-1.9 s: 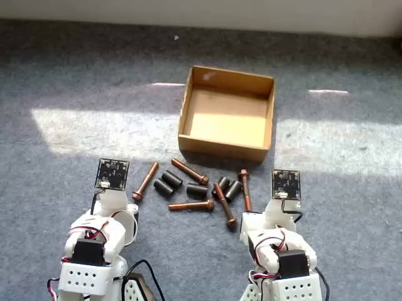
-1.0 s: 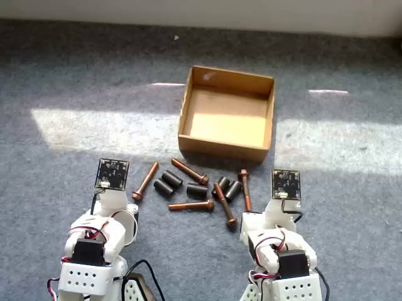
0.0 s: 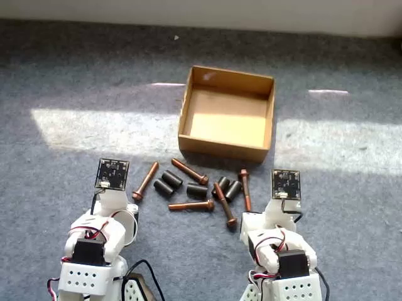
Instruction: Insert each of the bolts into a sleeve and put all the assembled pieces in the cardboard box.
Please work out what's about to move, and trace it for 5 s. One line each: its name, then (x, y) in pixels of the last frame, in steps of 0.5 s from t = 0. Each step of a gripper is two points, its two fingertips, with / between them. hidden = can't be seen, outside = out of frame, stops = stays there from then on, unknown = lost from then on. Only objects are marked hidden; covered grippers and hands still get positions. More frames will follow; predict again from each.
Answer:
left gripper: (119, 209)/(124, 210) (118, 209)/(123, 210) (109, 208)/(114, 208) (103, 206)/(108, 206) stops
right gripper: (264, 218)/(269, 218) (264, 213)/(269, 213) (267, 202)/(272, 201) (269, 190)/(274, 189) (255, 184)/(263, 183) (238, 185)/(251, 186) (229, 185)/(245, 187) (226, 186)/(244, 191) (227, 189)/(244, 195) (225, 187)/(237, 192) (235, 185)/(247, 189)

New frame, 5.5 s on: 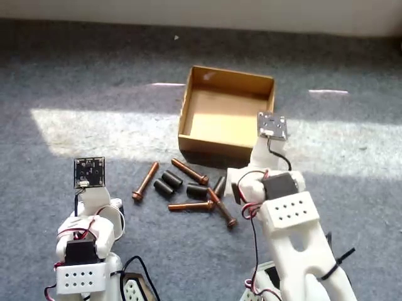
black sleeve: hidden (268, 178) (274, 173) (280, 167) (294, 165) (298, 165) (307, 167) (318, 169) stops
left gripper: (103, 206)/(108, 206) (102, 203)/(108, 204) (109, 189)/(117, 192) (118, 172)/(128, 179) (147, 188)/(153, 200) (170, 191)/(173, 208) (188, 193)/(190, 211) (197, 195)/(198, 212) (200, 197)/(201, 213) (201, 199)/(202, 211) (201, 201)/(202, 210)
right gripper: (244, 183)/(256, 186) (259, 178)/(271, 182) (266, 172)/(279, 178) (271, 167)/(285, 174) (284, 163)/(299, 171) (289, 162)/(303, 171) (298, 164)/(312, 173) (309, 166)/(323, 176) stops

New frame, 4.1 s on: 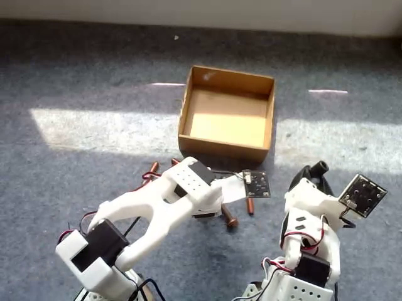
black sleeve: (318, 169) (318, 169) (318, 169) (309, 167) (295, 165) (269, 164) (249, 160) (229, 147) (205, 151) (192, 162) (198, 161)
copper bolt: hidden hidden hidden hidden hidden (176, 167) (158, 150) (152, 136) (148, 126) (159, 128) (178, 139)
left gripper: (200, 198)/(202, 213) (201, 200)/(202, 211) (201, 202)/(202, 209) (192, 190)/(196, 197) (182, 177)/(190, 183) (170, 160)/(183, 166) (147, 141)/(162, 144) (139, 129)/(155, 128) (133, 120)/(151, 118) (143, 122)/(161, 120) (162, 131)/(180, 131)
right gripper: (309, 166)/(323, 176) (309, 166)/(323, 176) (309, 166)/(323, 176) (299, 164)/(313, 173) (286, 163)/(300, 171) (260, 164)/(275, 169) (240, 160)/(255, 163) (219, 148)/(237, 147) (195, 152)/(213, 147) (184, 165)/(200, 155) (189, 165)/(206, 155)

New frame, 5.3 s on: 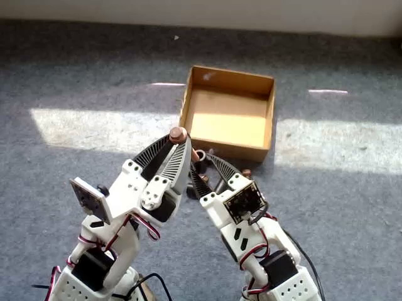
black sleeve: (200, 161) (198, 162) (197, 162) hidden (202, 160) (204, 160) (212, 160) (221, 158) (227, 159) (243, 163) (251, 145)
copper bolt: (185, 144) (187, 144) (188, 144) (193, 153) (200, 160) (206, 162) (213, 161) (222, 160) (227, 160) (243, 164) (251, 146)
left gripper: (171, 135)/(188, 137) (173, 135)/(190, 137) (175, 137)/(191, 138) (182, 144)/(198, 148) (187, 152)/(203, 159) (186, 153)/(203, 161) (165, 151)/(179, 157) (133, 150)/(141, 152) (111, 158)/(115, 158) (108, 161)/(112, 161) (107, 161)/(111, 161)
right gripper: (191, 164)/(208, 155) (189, 165)/(205, 156) (188, 166)/(203, 156) (189, 166)/(204, 156) (192, 165)/(208, 155) (197, 163)/(213, 154) (204, 162)/(220, 153) (213, 159)/(230, 153) (219, 160)/(236, 154) (234, 163)/(251, 160) (242, 148)/(259, 145)

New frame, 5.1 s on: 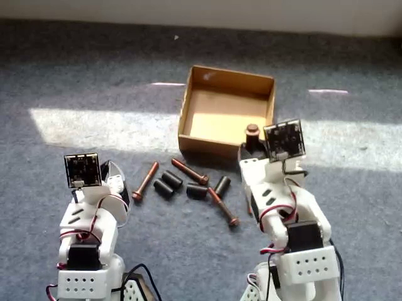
black sleeve: (252, 140) (249, 132) (246, 123) (244, 118) hidden hidden hidden (250, 129) stops
copper bolt: (252, 142) (249, 134) (247, 126) (244, 120) hidden hidden hidden (250, 131) stops
left gripper: (107, 161)/(111, 161) (107, 161)/(111, 161) (107, 161)/(111, 161) (107, 161)/(111, 161) (107, 161)/(111, 161) (105, 161)/(109, 161) (97, 161)/(102, 161) (93, 161)/(97, 161) stops
right gripper: (242, 144)/(260, 141) (241, 135)/(257, 133) (240, 127)/(255, 125) (239, 121)/(252, 119) (240, 124)/(259, 122) (246, 116)/(264, 114) (215, 161)/(231, 152) (196, 189)/(209, 177) (192, 194)/(206, 180) (193, 196)/(204, 183) (194, 196)/(203, 185)

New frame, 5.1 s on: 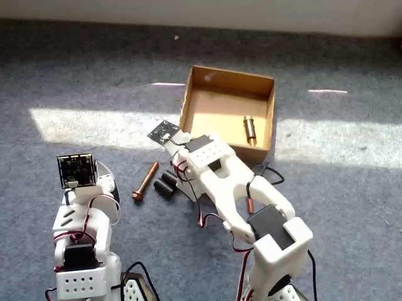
black sleeve: hidden hidden (225, 167) (251, 177) (259, 176) (273, 175) (288, 174) (298, 174) stops
left gripper: (93, 161)/(97, 161) (93, 161)/(97, 161) (93, 161)/(97, 161) (93, 161)/(97, 161) (92, 162)/(99, 164) (112, 167)/(118, 173) (137, 173)/(142, 184) (160, 173)/(162, 187) (179, 166)/(178, 181) (194, 162)/(190, 178) (200, 166)/(195, 181)
right gripper: (195, 196)/(203, 185) (201, 177)/(210, 167) (220, 172)/(234, 167) (244, 181)/(259, 179) (251, 178)/(266, 179) (264, 176)/(279, 179) (279, 174)/(294, 180) (288, 174)/(303, 180) stops

